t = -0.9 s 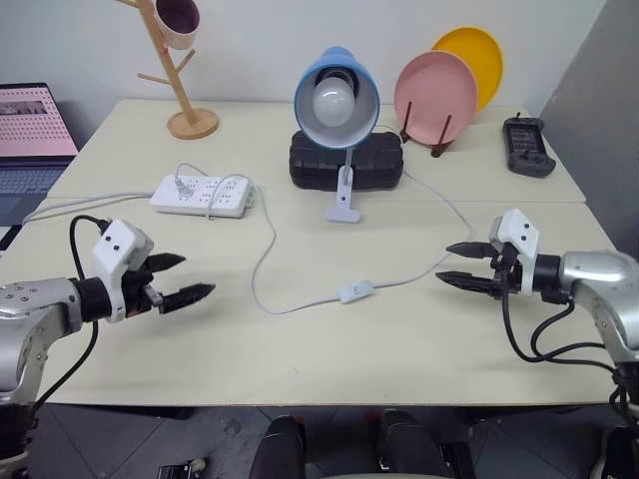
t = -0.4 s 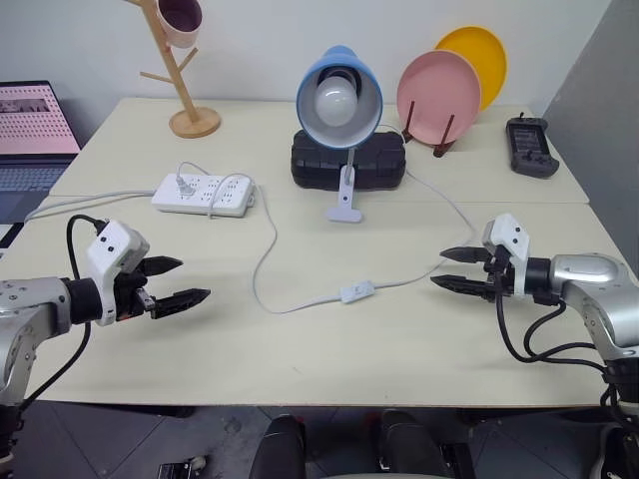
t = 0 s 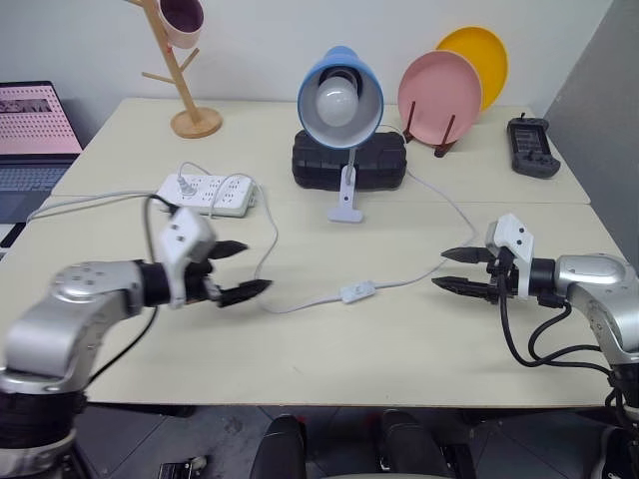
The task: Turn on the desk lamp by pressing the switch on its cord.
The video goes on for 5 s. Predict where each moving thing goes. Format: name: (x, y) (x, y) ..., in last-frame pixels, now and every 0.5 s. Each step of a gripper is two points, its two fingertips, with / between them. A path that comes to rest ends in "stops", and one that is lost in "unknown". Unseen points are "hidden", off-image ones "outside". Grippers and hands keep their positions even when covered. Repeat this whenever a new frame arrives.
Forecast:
white inline cord switch: (356, 291) (356, 291) (356, 291) (356, 291) (357, 287) (356, 270) (366, 261) (373, 252) (373, 254) stops
left gripper: (249, 246)/(273, 282) (299, 265)/(316, 304) (325, 270)/(340, 309) (346, 275)/(358, 312) (346, 284)/(353, 298) (342, 270)/(355, 284) (351, 260)/(364, 276) (358, 252)/(370, 268) (358, 254)/(370, 271) stops
right gripper: (440, 253)/(431, 279) (425, 262)/(418, 290) (428, 267)/(419, 295) (429, 271)/(420, 299) (429, 271)/(419, 298) (420, 278)/(409, 302) (391, 270)/(383, 275) (363, 260)/(358, 250) (367, 261)/(362, 253) (370, 261)/(365, 255) (372, 261)/(367, 256)

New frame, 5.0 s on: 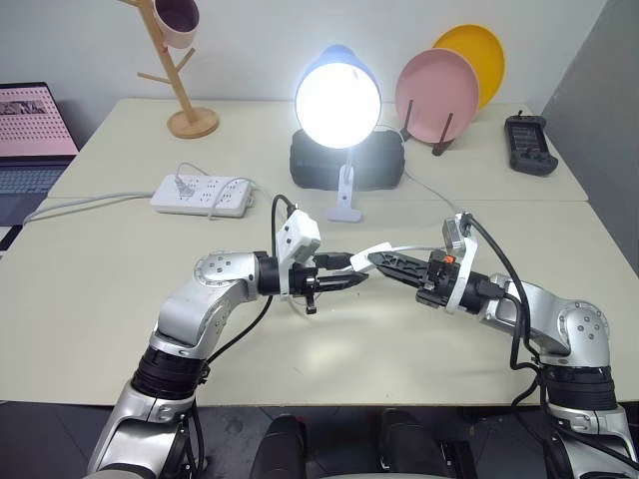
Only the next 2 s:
white inline cord switch: (371, 257) (371, 258) (368, 259) (354, 271) (349, 274)
left gripper: (358, 257)/(369, 275) (358, 258)/(369, 277) (353, 258)/(364, 276) (341, 267)/(349, 286) (337, 265)/(341, 287)
right gripper: (372, 261)/(367, 256) (374, 269)/(367, 262) (385, 294)/(380, 291) (415, 280)/(400, 302) (431, 275)/(410, 306)

